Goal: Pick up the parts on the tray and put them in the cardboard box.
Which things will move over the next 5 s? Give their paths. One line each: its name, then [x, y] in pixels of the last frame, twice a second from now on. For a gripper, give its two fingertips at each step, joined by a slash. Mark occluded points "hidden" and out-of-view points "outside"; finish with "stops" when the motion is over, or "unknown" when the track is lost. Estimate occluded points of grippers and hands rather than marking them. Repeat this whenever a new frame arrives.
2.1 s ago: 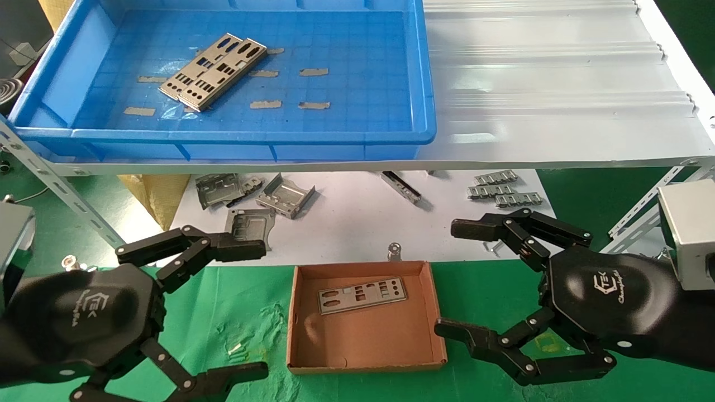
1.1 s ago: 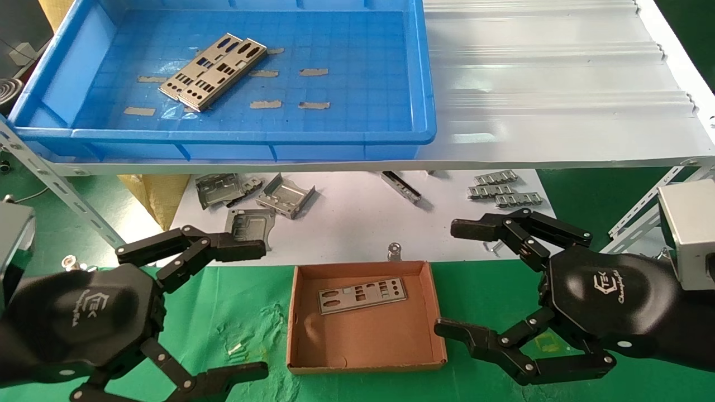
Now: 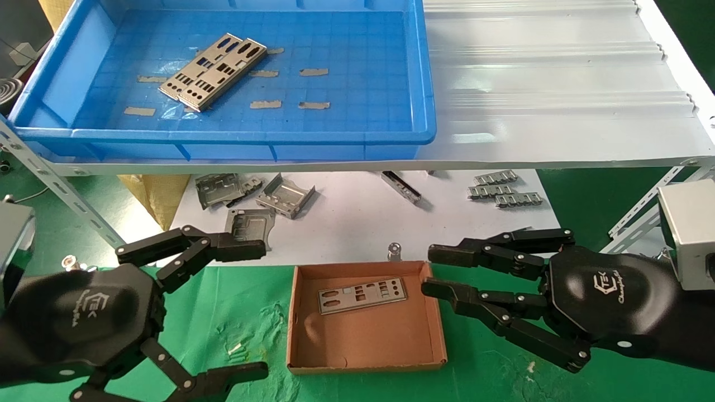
perforated metal I/O plate: [202, 67] [202, 67] [202, 67] [202, 67] [202, 67] [202, 67] [202, 67] [212, 68] [218, 55] [262, 114] [332, 226]
robot's left gripper: [259, 346]/[257, 250] [270, 164]/[251, 101] [279, 74]/[250, 37] [270, 74]/[239, 45] [261, 75]/[228, 48] [256, 65]/[221, 43] [256, 64]/[227, 46] [251, 56]/[234, 45] [251, 40]/[237, 31] [305, 56]/[294, 43] [364, 220]/[363, 197]
robot's right gripper: [426, 289]/[432, 248] [425, 273]/[427, 262] [425, 270]/[426, 265] [425, 270]/[426, 265] [425, 270]/[426, 264] [425, 282]/[429, 253] [431, 305]/[439, 236] [439, 321]/[449, 227] stops

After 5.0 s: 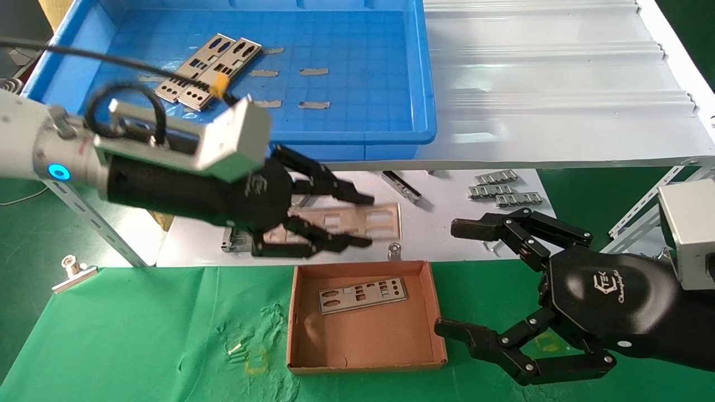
perforated metal I/O plate: [332, 226] [366, 322] [357, 298] stops
robot's left gripper: [364, 220]/[363, 197] [384, 313]/[385, 293] [380, 306]/[380, 288] [388, 307]/[386, 284] [403, 322]/[399, 278] [398, 323]/[391, 268] [375, 304]/[364, 247] [338, 294]/[327, 232] [297, 307]/[288, 233] [261, 354]/[259, 260] [256, 364]/[256, 265]

